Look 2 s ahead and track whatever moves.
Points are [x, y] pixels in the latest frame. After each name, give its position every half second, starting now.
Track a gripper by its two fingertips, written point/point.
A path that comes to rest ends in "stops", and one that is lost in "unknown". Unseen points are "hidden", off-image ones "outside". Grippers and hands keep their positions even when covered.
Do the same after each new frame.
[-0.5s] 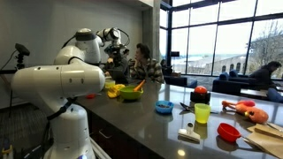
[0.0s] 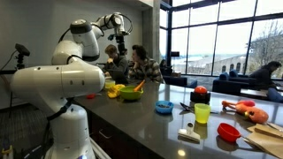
gripper: [123, 56]/[121, 56] [134, 50]/[134, 49] [138, 57]/[139, 55] [139, 62]/[141, 60] [135, 62]/[136, 59]

